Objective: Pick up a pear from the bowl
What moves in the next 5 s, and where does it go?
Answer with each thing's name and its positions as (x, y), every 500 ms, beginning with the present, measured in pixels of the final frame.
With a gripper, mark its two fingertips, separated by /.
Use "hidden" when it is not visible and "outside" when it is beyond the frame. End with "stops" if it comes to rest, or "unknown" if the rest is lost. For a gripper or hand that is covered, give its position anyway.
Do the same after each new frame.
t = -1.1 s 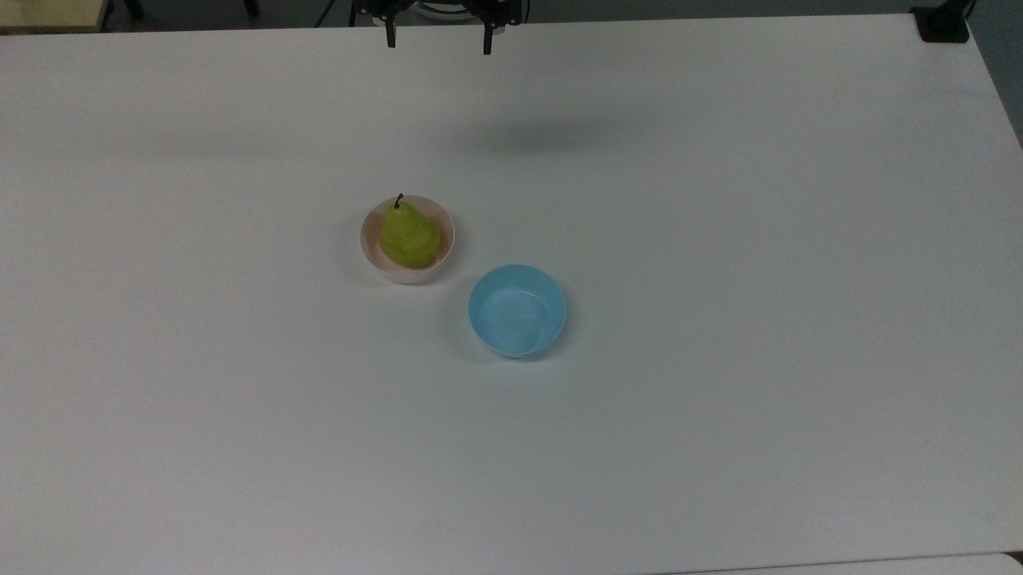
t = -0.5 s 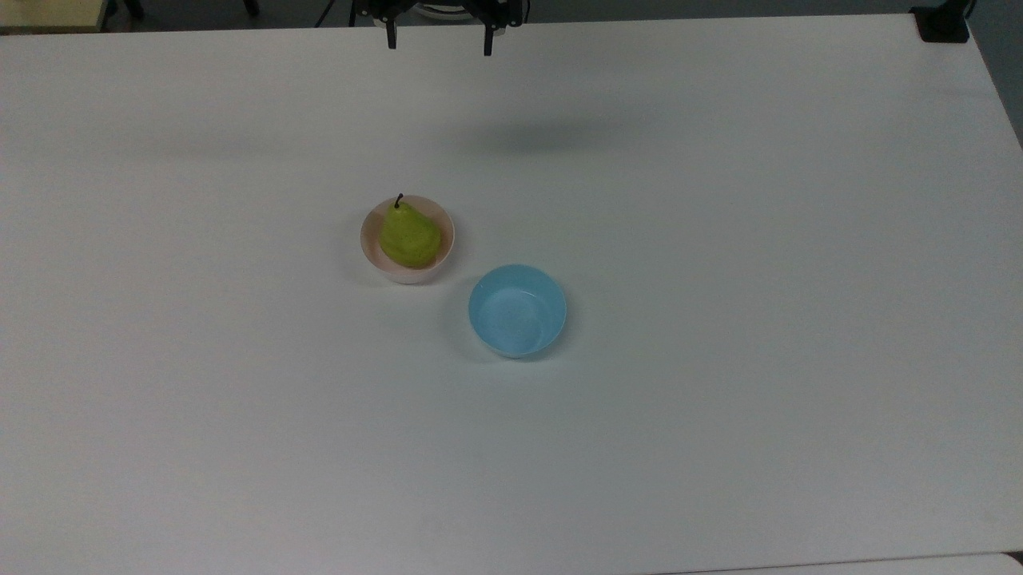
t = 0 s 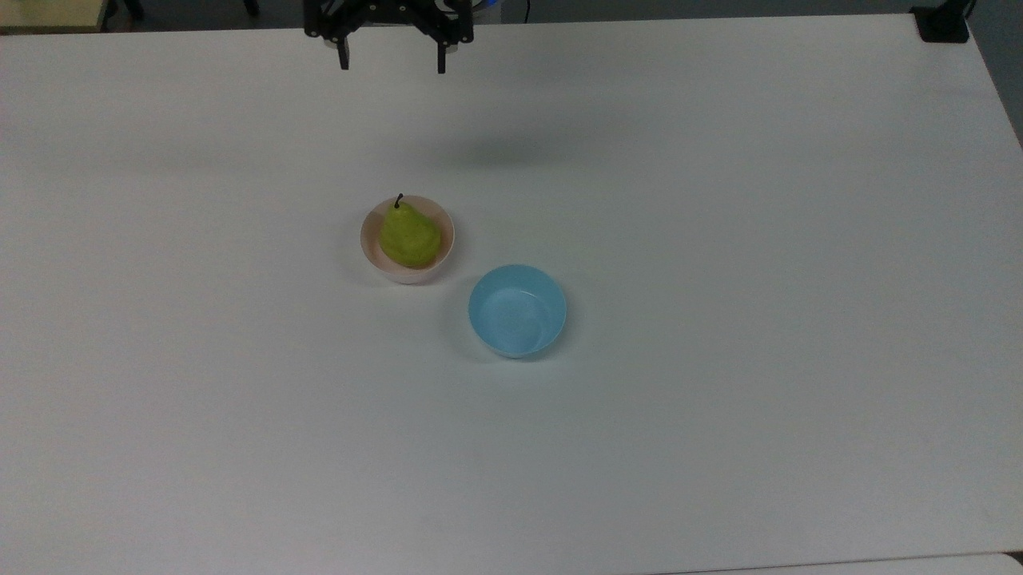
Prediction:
green pear: (409, 235) (409, 235) (409, 235) (408, 236) (405, 238) (402, 231) (389, 174) (301, 160) (236, 222) (239, 255) (240, 257)
gripper: (352, 67)/(440, 72) (337, 142)/(419, 138) (356, 217)/(429, 211) (366, 242)/(431, 235) (373, 248)/(427, 242) (372, 244)/(427, 238) (360, 181)/(420, 176) (264, 162)/(329, 163) (191, 221)/(253, 224) (208, 257)/(264, 259) (189, 245)/(265, 249)

